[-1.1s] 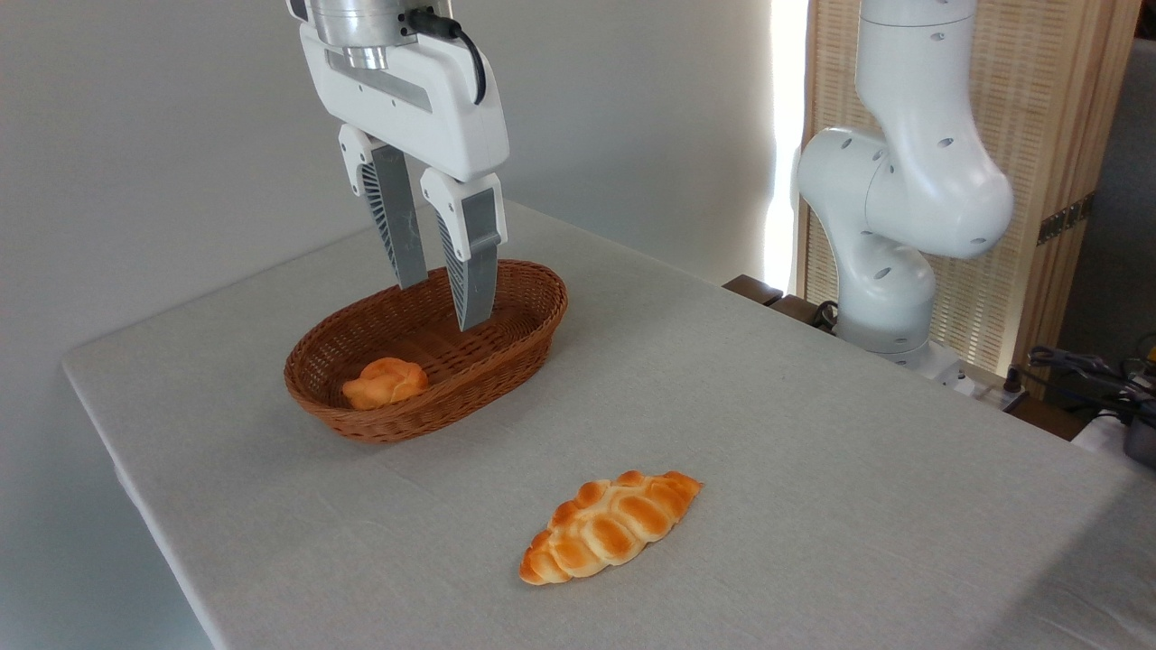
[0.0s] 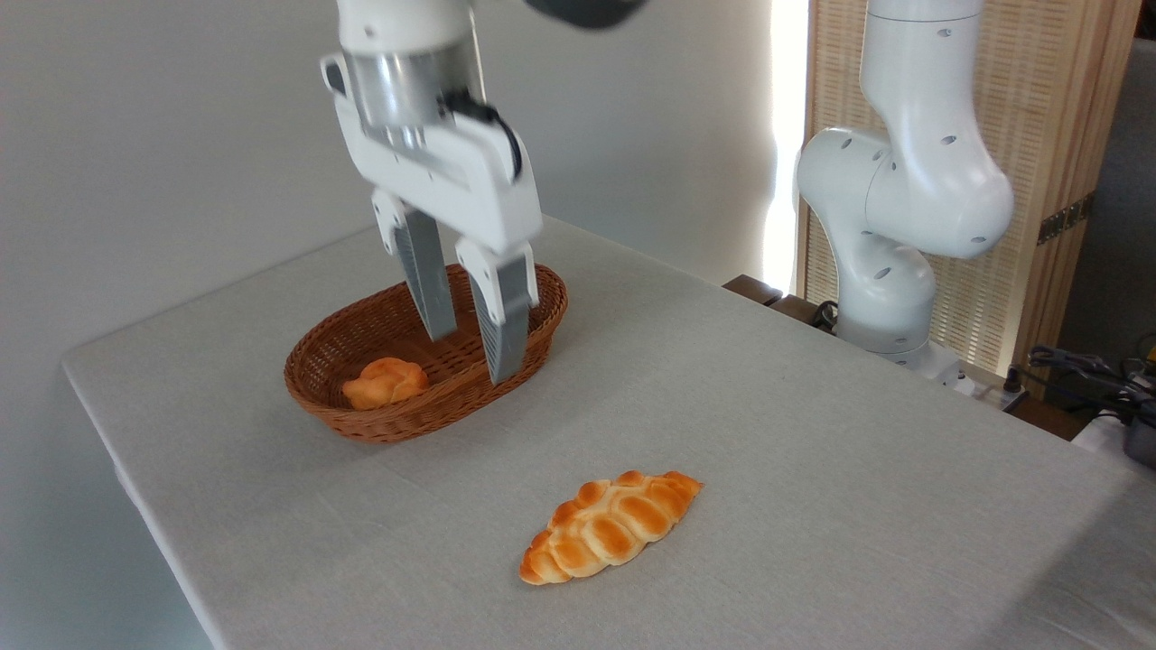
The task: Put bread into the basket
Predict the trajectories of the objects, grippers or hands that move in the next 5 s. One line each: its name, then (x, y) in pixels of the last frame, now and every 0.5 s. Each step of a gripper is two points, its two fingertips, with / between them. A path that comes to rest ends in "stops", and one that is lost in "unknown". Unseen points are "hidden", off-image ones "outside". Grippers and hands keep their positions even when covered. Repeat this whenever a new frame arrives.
long braided bread loaf: (610, 527) (610, 527) (613, 527) (613, 528) (610, 530) (609, 531) (607, 528) (580, 469) (532, 371) (470, 286) (459, 307)
white gripper with grey fingers: (443, 336)/(506, 379) (524, 426)/(583, 475) (574, 476)/(633, 530) (585, 488)/(643, 543) (584, 492)/(641, 544) (588, 500)/(645, 550) (594, 504)/(643, 549) (573, 451)/(608, 485) (531, 360)/(553, 382) (470, 282)/(487, 298) (459, 297)/(477, 314)

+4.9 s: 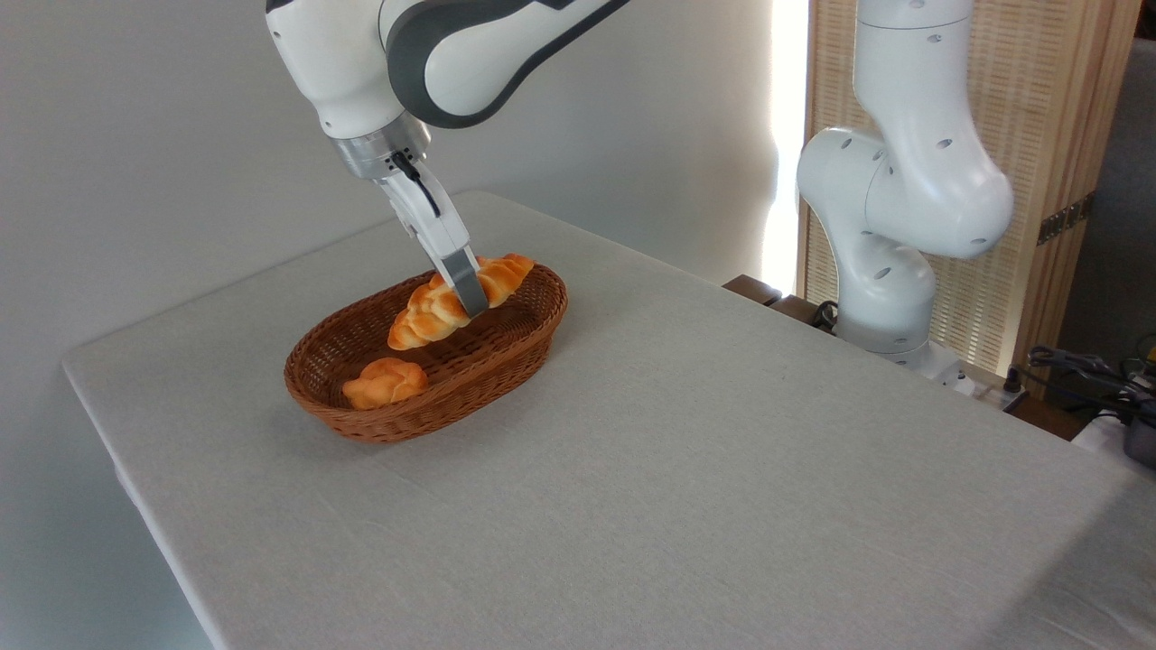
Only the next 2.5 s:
long braided bread loaf: (459, 302) (462, 327) (464, 343) stops
white gripper with grey fingers: (462, 300)/(479, 314) (445, 285)/(472, 313) (418, 270)/(459, 311) (390, 260)/(447, 308) (411, 270)/(473, 314) (415, 274)/(479, 314)

